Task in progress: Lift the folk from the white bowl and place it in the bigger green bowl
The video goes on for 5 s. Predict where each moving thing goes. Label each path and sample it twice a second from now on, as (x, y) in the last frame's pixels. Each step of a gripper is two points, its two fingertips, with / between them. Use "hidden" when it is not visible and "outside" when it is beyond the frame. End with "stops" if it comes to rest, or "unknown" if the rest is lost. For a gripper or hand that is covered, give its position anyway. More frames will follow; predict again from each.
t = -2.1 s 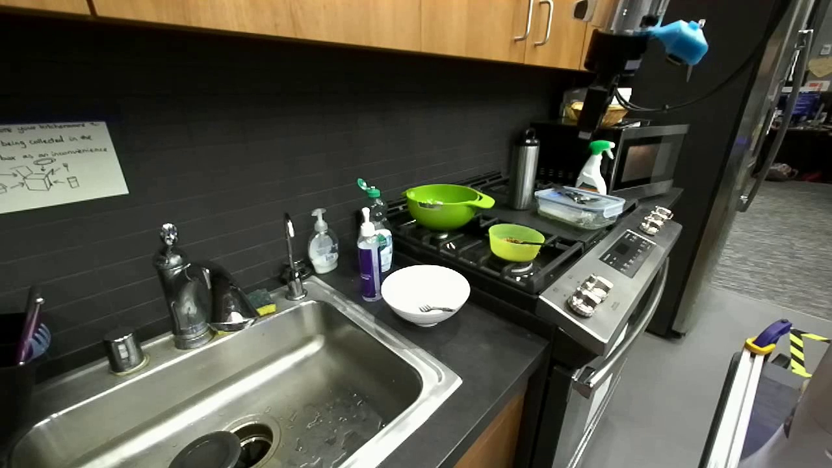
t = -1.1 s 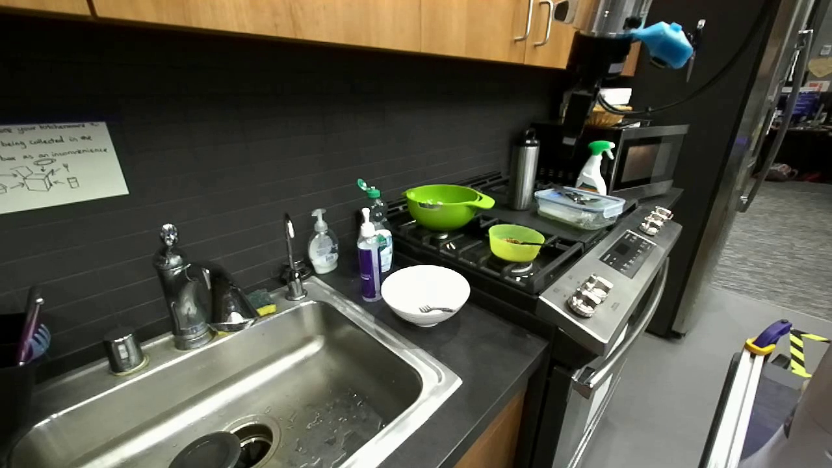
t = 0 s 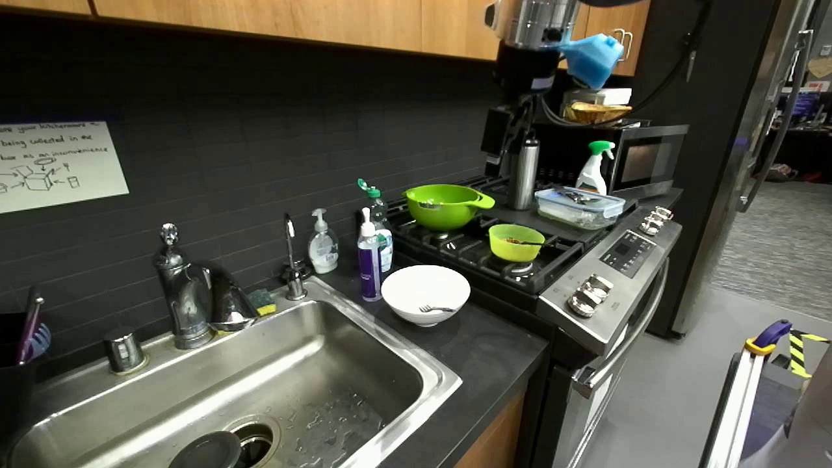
gripper: (512, 154)/(493, 176) (482, 164)/(452, 187) (459, 178)/(423, 199) (449, 197)/(412, 218) (448, 214)/(412, 236) (448, 228)/(411, 249) (454, 244)/(417, 264) (460, 248)/(424, 269) (464, 259)/(429, 281) (467, 271)/(432, 294) (467, 279)/(434, 304)

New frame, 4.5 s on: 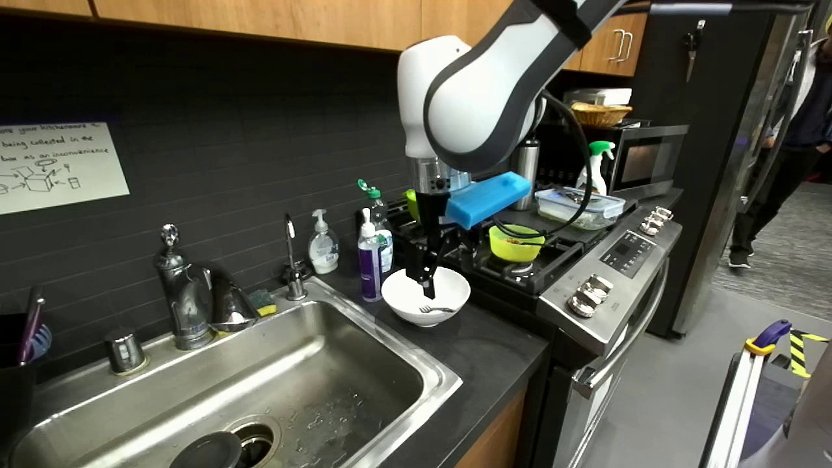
gripper: (466, 271)/(432, 295) (467, 280)/(434, 304) (468, 280)/(436, 304) (465, 281)/(433, 304) (466, 285)/(435, 310) (466, 293)/(436, 317) (467, 294)/(437, 319) (467, 295)/(438, 319) (465, 299)/(441, 320) (462, 304)/(445, 319) (456, 310)/(452, 314)

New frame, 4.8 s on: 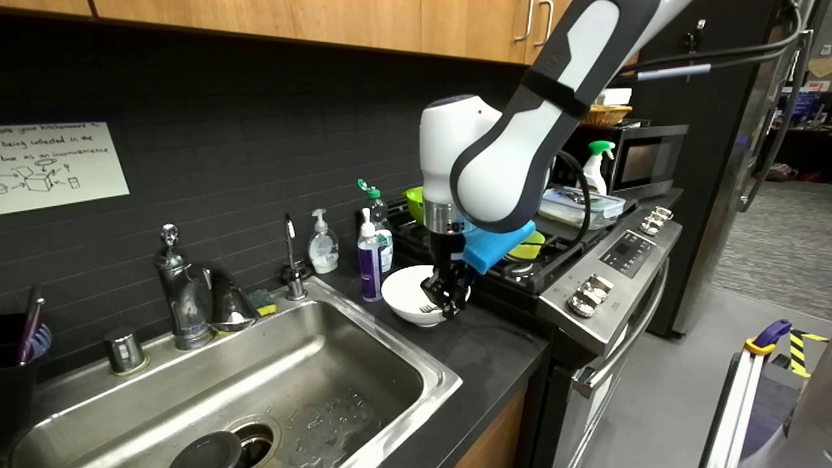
metal fork: (439, 308) (436, 306) (432, 303) (431, 293) (432, 278) (437, 261) (444, 243) (452, 227) (457, 213) (460, 197) (468, 182)
gripper: (460, 307)/(448, 317) (454, 310)/(452, 312) (454, 308)/(453, 309) (454, 299)/(453, 300) (455, 283)/(454, 284) (459, 265)/(458, 266) (462, 248)/(460, 248) (474, 232)/(473, 233) (482, 218)/(481, 218) (485, 200)/(484, 201) (492, 186)/(491, 186)

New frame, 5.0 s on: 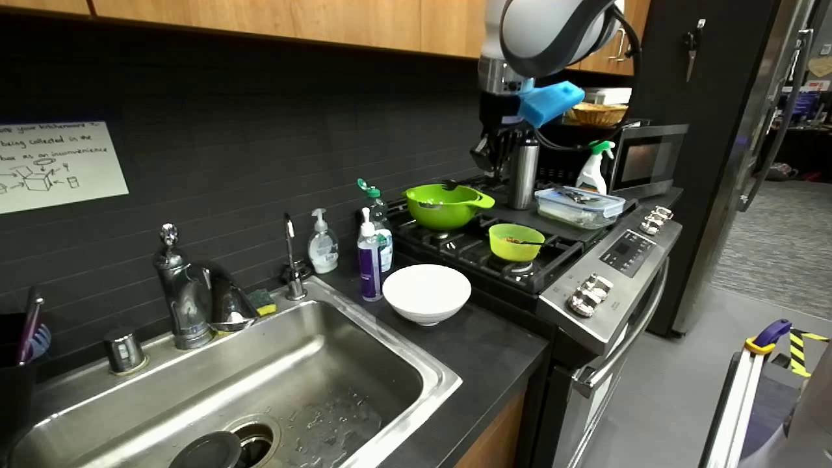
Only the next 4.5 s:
metal fork: (468, 182) (472, 174) (469, 172) (467, 179) (461, 181) (456, 187) (456, 204) stops
gripper: (492, 186)/(491, 186) (496, 176)/(495, 177) (494, 174)/(494, 175) (494, 179)/(493, 180) (485, 182)/(485, 182) (482, 183)/(481, 185) (482, 176)/(477, 189) (487, 160)/(477, 182) (500, 160)/(488, 180) (517, 167)/(504, 186)

